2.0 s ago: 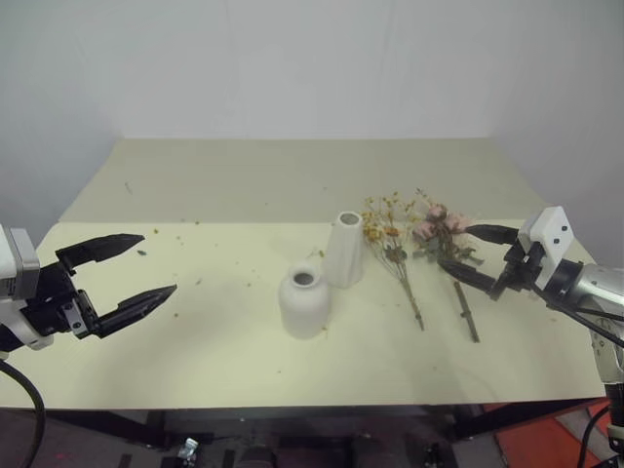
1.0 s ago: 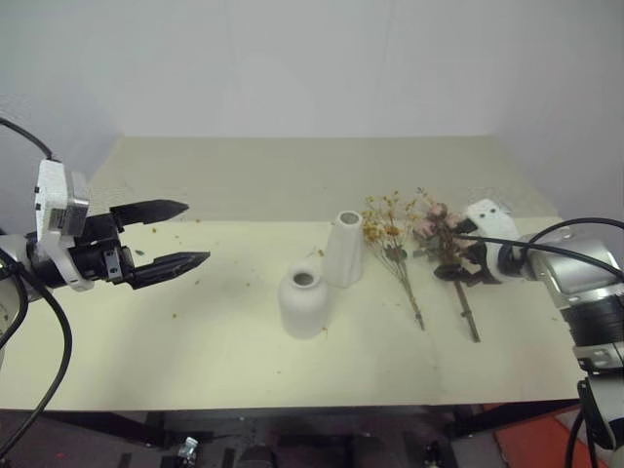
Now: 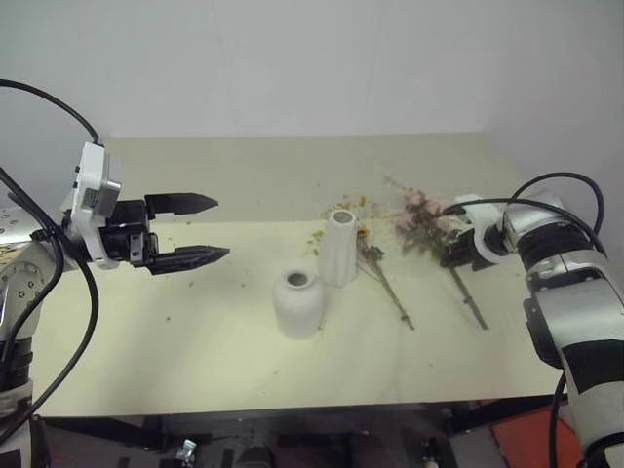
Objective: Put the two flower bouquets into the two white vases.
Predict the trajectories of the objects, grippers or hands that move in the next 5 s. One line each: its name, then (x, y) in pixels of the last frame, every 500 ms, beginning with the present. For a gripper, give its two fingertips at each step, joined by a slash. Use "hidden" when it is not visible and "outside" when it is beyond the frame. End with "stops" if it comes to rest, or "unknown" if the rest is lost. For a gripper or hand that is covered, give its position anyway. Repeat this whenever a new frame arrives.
pink rose bouquet: (434, 238) (460, 82) (393, 41) (368, 73) (360, 93) (371, 93) (367, 103) (348, 138) (357, 146) stops
yellow flower bouquet: (364, 249) (376, 248) stops
left gripper: (218, 203)/(230, 251) (221, 192)/(233, 239) (217, 189)/(231, 233) (213, 192)/(229, 236) (215, 195)/(229, 238) (215, 195)/(229, 239) (215, 196)/(229, 240) (214, 198)/(227, 242) (214, 198)/(228, 242) (225, 200)/(234, 247) (232, 204)/(239, 254)
right gripper: (446, 253)/(441, 262) (435, 144)/(430, 148) (369, 106)/(364, 111) (348, 141)/(344, 146) (341, 165)/(337, 170) (347, 165)/(343, 170) (349, 172)/(345, 176) (333, 202)/(329, 207) (390, 202)/(363, 231) (384, 224)/(372, 265) (382, 240)/(381, 279)

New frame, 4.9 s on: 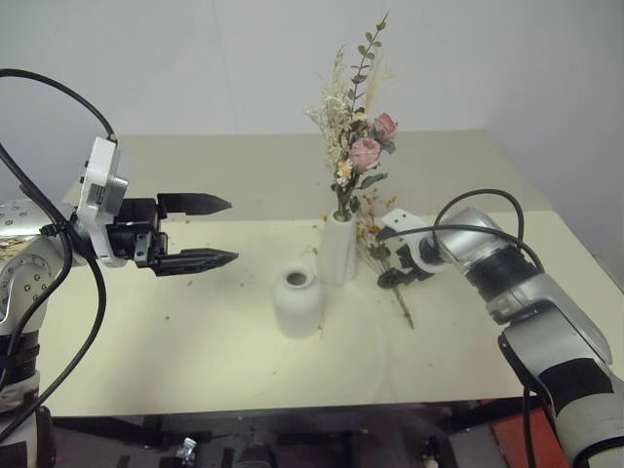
yellow flower bouquet: (377, 248) (391, 238) (480, 144) (498, 80) (406, 87) (313, 93) (287, 119) (300, 160) (310, 179) (289, 180) (283, 183)
left gripper: (232, 205)/(239, 254) (230, 203)/(238, 254) (226, 198)/(233, 247) (222, 196)/(230, 245) (223, 200)/(229, 248) (223, 203)/(228, 251) (225, 206)/(230, 254) (225, 208)/(230, 255) (225, 207)/(230, 255) (219, 211)/(226, 259) (204, 222)/(214, 269)
right gripper: (378, 237)/(377, 283) (395, 250)/(397, 266) (447, 188)/(446, 193) (447, 143)/(443, 148) (369, 161)/(365, 166) (291, 178)/(287, 183) (276, 203)/(273, 208) (284, 217)/(274, 239) (302, 226)/(292, 264) (322, 227)/(315, 269) (360, 229)/(351, 268)

